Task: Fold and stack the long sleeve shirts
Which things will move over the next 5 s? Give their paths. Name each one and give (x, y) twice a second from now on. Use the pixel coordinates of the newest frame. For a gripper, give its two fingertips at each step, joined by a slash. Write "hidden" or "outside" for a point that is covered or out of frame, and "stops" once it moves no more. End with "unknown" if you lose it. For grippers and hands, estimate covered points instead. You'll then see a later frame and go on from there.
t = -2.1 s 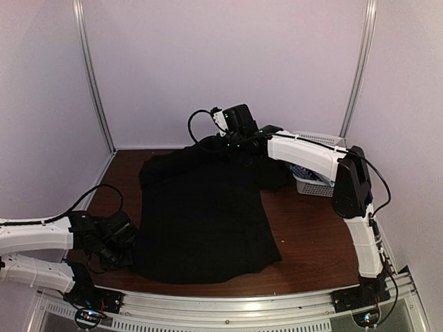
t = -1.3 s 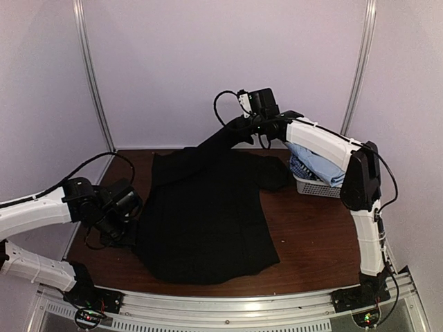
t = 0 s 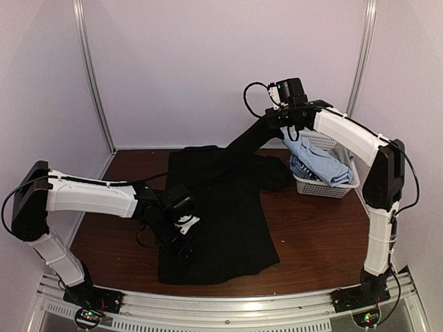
left gripper: (183, 259)/(193, 252) (170, 210)/(181, 202) (176, 172)/(185, 165) (185, 172)/(190, 169) (187, 172)/(191, 169) (177, 168)/(183, 163) (159, 171)/(165, 164) (159, 192)/(165, 183) (163, 218)/(170, 209) (162, 234)/(170, 224) (163, 240)/(171, 229)
right gripper: (267, 117)/(268, 120) (240, 137)/(242, 140) (231, 137)/(233, 140) (235, 124)/(237, 128) (238, 120)/(239, 124) (211, 162)/(214, 165) (188, 211)/(192, 215) (195, 202)/(201, 208) (210, 182)/(217, 189) (214, 188)/(220, 194) (214, 189)/(219, 194)

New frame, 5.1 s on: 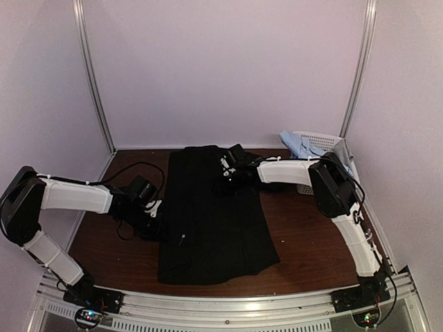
left gripper: (163, 241)/(171, 230) (163, 240)/(170, 232) (165, 234)/(168, 231) (166, 234)/(169, 232) (167, 234)/(170, 232) (166, 239)/(169, 236) (162, 250)/(165, 247) (160, 231)/(168, 224) (161, 187)/(168, 180) (165, 186)/(172, 180) (161, 185)/(167, 180)
right gripper: (214, 190)/(219, 194) (217, 186)/(219, 189) (221, 185)/(224, 188) (222, 184)/(225, 187) (224, 180)/(228, 185) (226, 177)/(232, 183) (226, 180)/(232, 186) (232, 185)/(237, 191) (245, 194)/(250, 201) (248, 194)/(253, 200) (251, 193)/(256, 199)

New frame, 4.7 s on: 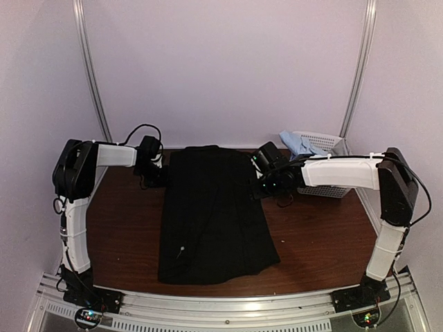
black long sleeve shirt: (216, 214) (216, 214) (216, 214) (216, 215) (206, 211) (196, 206) (195, 206) (195, 207) (195, 209) stops
left gripper: (165, 186)/(172, 181) (158, 185)/(164, 179) (165, 185)/(171, 180) (167, 187)/(170, 184) (162, 177)/(165, 175) (157, 167)/(159, 165) (197, 203)/(201, 200) (225, 232)/(231, 228) (228, 240)/(231, 237) (223, 232)/(228, 228) (200, 197)/(210, 189)
right gripper: (248, 194)/(253, 200) (253, 193)/(258, 199) (255, 196)/(258, 199) (256, 196)/(258, 199) (252, 184)/(255, 188) (249, 171)/(252, 176) (253, 173)/(258, 179) (257, 177)/(261, 182) (259, 179)/(262, 182) (262, 164)/(264, 167) (244, 163)/(246, 167)

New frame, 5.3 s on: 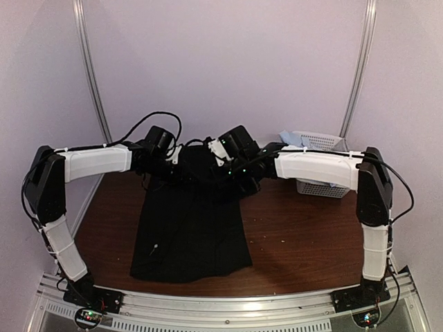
left gripper: (179, 185)/(190, 178) (180, 193)/(190, 185) (187, 204)/(195, 197) (194, 200)/(199, 195) (198, 177)/(200, 175) (199, 135)/(199, 132) (197, 133)/(198, 129) (194, 116)/(195, 113) (168, 122)/(168, 118) (145, 125)/(146, 121) (142, 117)/(143, 114)
right gripper: (212, 184)/(215, 187) (222, 194)/(226, 199) (238, 198)/(243, 205) (242, 204)/(248, 212) (242, 217)/(249, 226) (240, 248)/(247, 255) (244, 260)/(250, 267) (264, 256)/(267, 259) (246, 263)/(249, 266) (229, 268)/(232, 271) (216, 264)/(221, 268)

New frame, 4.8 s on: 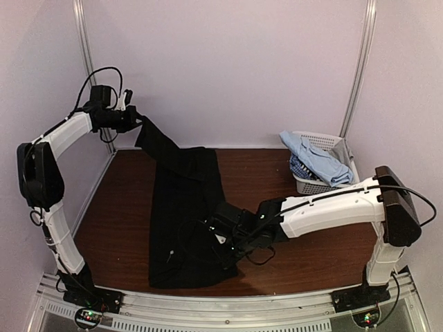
left gripper: (143, 121)/(143, 118) (141, 111)/(142, 108) (141, 117)/(142, 114) (163, 143)/(164, 139) (184, 166)/(186, 163) (180, 170)/(184, 161) (180, 176)/(185, 168) (181, 181)/(186, 173) (177, 185)/(181, 181) (175, 186)/(179, 183) (172, 183)/(176, 181)
right gripper: (221, 266)/(225, 268) (206, 260)/(215, 267) (212, 232)/(221, 241) (217, 202)/(223, 211) (221, 190)/(227, 199) (217, 199)/(223, 207) (213, 207)/(219, 214) (212, 208)/(218, 215) (216, 203)/(221, 209) (209, 194)/(215, 200) (193, 214)/(199, 219)

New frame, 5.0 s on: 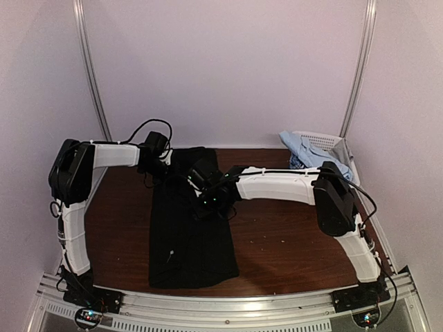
left gripper: (172, 183)/(176, 181) (172, 183)/(176, 181) (171, 183)/(175, 181) (167, 183)/(171, 180) (165, 183)/(170, 180) (168, 185)/(172, 182) (170, 186)/(174, 183) (159, 194)/(165, 188) (149, 216)/(157, 207) (150, 247)/(157, 240) (154, 260)/(158, 255)
right gripper: (193, 214)/(199, 219) (196, 216)/(200, 220) (196, 215)/(200, 217) (190, 169)/(193, 173) (193, 164)/(196, 167) (207, 203)/(212, 208) (206, 191)/(212, 198) (212, 195)/(218, 203) (224, 221)/(229, 228) (229, 241)/(234, 248) (228, 244)/(232, 249)

